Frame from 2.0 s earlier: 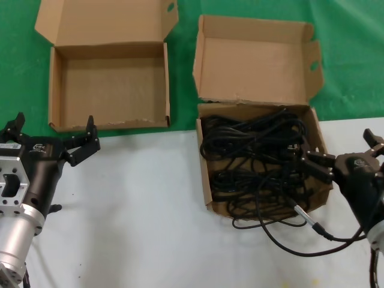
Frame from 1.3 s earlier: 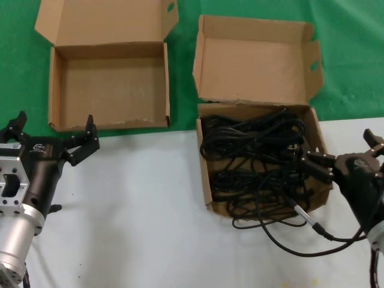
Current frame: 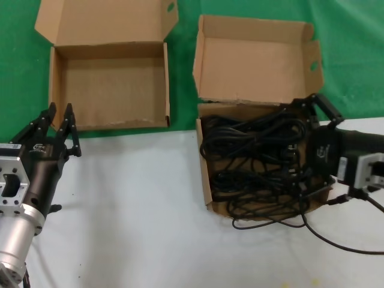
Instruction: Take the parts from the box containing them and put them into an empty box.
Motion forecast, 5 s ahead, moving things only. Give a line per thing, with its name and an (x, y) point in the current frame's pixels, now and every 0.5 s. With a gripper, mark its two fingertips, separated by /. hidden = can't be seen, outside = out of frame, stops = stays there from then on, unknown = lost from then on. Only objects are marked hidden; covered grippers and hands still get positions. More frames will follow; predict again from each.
bundled black power cable: (253, 137) (253, 137) (253, 137) (249, 128) (243, 117) (198, 90) (127, 52) (104, 77) (95, 88) stops
robot's right gripper: (275, 176)/(282, 109) (265, 163)/(261, 105) (258, 155)/(255, 113) (252, 148)/(251, 128) (248, 133)/(248, 123) (204, 87)/(203, 77) (130, 59)/(129, 49) (123, 59)/(120, 41) (175, 43)/(181, 1) (195, 52)/(207, 11) (209, 80)/(246, 18)

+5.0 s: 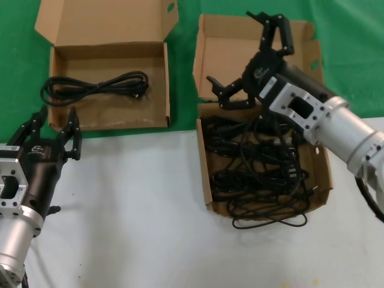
robot's left gripper: (50, 107)/(68, 108) (37, 111)/(76, 112) (24, 116)/(83, 118) (18, 120)/(85, 122) stops
robot's right gripper: (209, 80)/(246, 18) (227, 92)/(277, 42) (250, 107)/(308, 72) (278, 125)/(340, 105) (296, 137)/(358, 126) stops

